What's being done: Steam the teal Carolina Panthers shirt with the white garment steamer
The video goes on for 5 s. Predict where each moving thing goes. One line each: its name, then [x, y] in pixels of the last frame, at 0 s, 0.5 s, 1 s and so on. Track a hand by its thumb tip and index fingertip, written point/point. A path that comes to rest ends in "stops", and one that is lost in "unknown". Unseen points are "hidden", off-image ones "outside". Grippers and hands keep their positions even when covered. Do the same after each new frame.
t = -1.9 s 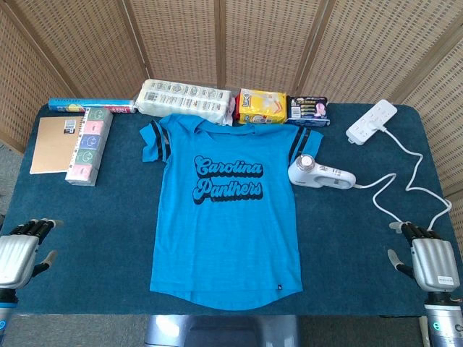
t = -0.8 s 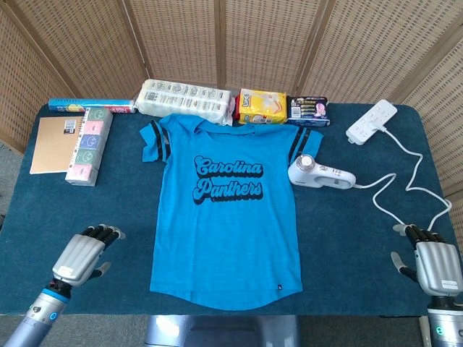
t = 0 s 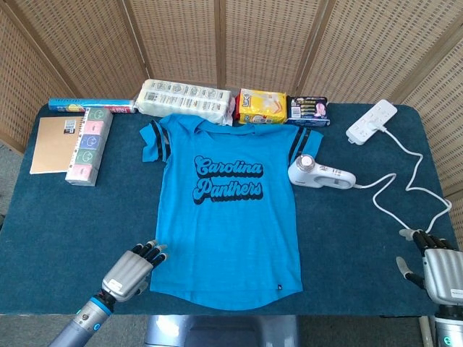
left robot hand: [146, 284]/[166, 256] [160, 291]/[184, 261] [164, 288]/[185, 262] [167, 280]/[186, 255] [170, 271]/[185, 249] [175, 267]/[182, 255] [177, 268]/[182, 260] stops
right robot hand: [398, 258]/[400, 232] [404, 262]/[407, 236] [409, 263]/[412, 237] [411, 264]/[415, 239] [412, 264]/[415, 239] [406, 257]/[409, 231] [377, 237]/[377, 211] [343, 210]/[342, 180] [321, 187]/[318, 154] [324, 187]/[320, 155] [331, 187]/[326, 157]

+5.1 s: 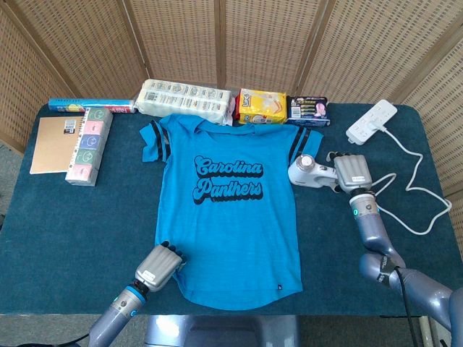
white garment steamer: [318, 173] [318, 173] [319, 172] [319, 172] [321, 167] [322, 163] [321, 161] [316, 161] [316, 171] [289, 202] [270, 218]
right robot hand: [333, 187]/[328, 157] [336, 185]/[331, 160] [335, 181]/[333, 159] [332, 181]/[331, 160] [330, 178]/[332, 156] [328, 174]/[333, 153] [331, 173]/[336, 152] [329, 175]/[333, 152] [329, 184]/[332, 160] [304, 213]/[302, 191] [281, 226]/[278, 203]

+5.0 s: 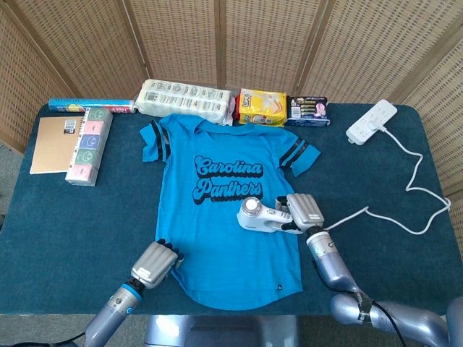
white garment steamer: [270, 218] [253, 223] [260, 227] [258, 228] [245, 231] [255, 233] [252, 232] [239, 232] [241, 232] [255, 231] [246, 231]
right robot hand: [281, 226]/[278, 203] [266, 232]/[260, 208] [273, 236]/[268, 213] [271, 237]/[265, 214] [259, 240]/[253, 218] [270, 244]/[263, 221] [266, 243]/[258, 220] [252, 245]/[244, 222] [255, 245]/[246, 222] [268, 244]/[259, 221] [260, 243]/[251, 220]

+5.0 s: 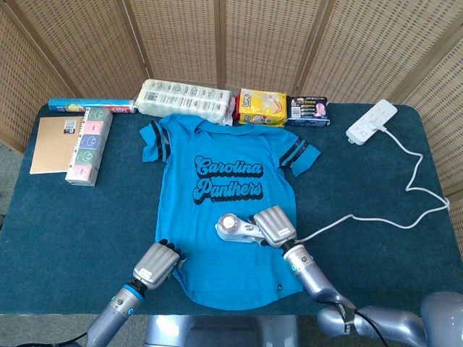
white garment steamer: [246, 231] [249, 239] [253, 243] [255, 230] [258, 218] [258, 218] [250, 236] [285, 202] [321, 187] [332, 186] [338, 187]
right robot hand: [260, 243]/[251, 220] [263, 251]/[253, 228] [268, 255]/[258, 233] [268, 241]/[259, 219] [271, 229]/[262, 207] [271, 231]/[262, 208] [265, 247]/[255, 225] [297, 215]/[292, 192] [331, 200]/[330, 177] [341, 199]/[342, 176] [346, 199]/[348, 177]

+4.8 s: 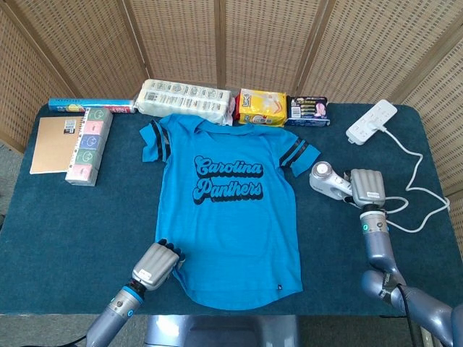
left robot hand: [179, 266]/[184, 258] [180, 266]/[185, 259] [181, 267]/[186, 259] [182, 267]/[187, 259] [182, 267]/[187, 259] [180, 267]/[185, 260] [168, 278]/[181, 263] [139, 281]/[156, 258] [89, 269]/[99, 244] [40, 262]/[42, 235] [26, 265]/[25, 238]
right robot hand: [344, 199]/[346, 176] [348, 200]/[350, 177] [350, 200]/[353, 177] [351, 200]/[352, 168] [349, 201]/[349, 159] [337, 199]/[343, 157] [335, 197]/[344, 155] [346, 198]/[358, 152] [363, 204]/[377, 167] [380, 220]/[394, 197] [389, 238]/[400, 218]

